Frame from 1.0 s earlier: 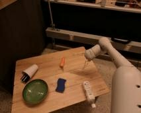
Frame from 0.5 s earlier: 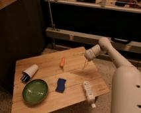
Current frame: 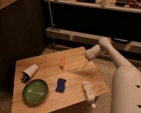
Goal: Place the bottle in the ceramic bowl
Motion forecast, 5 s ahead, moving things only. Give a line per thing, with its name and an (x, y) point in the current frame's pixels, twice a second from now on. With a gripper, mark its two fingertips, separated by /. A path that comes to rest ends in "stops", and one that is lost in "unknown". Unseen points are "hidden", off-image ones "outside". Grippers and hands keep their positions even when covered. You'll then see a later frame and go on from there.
robot's right gripper: (80, 69)/(72, 57) (80, 69)/(72, 57) (80, 69)/(72, 57) (81, 67)/(72, 55) (89, 60)/(76, 52) (96, 59)/(79, 56) (96, 59)/(79, 56) (92, 61)/(75, 60) (100, 71)/(83, 70) (101, 84)/(85, 83) (100, 93)/(84, 93)

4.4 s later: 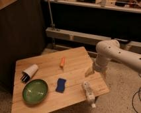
clear plastic bottle with white cap: (89, 93) (89, 93) (89, 93) (89, 93) (87, 93) (87, 91) (74, 88) (62, 84) (50, 81) (39, 92) (31, 99)
robot's right gripper: (102, 81)/(86, 80) (101, 92)/(84, 92) (98, 94)/(82, 95) (95, 95)/(80, 95) (90, 96)/(81, 96) (86, 94)/(85, 94) (80, 84)/(79, 84) (64, 80)/(63, 80) (46, 87)/(45, 87) (37, 101)/(28, 104) (40, 103)/(19, 111)

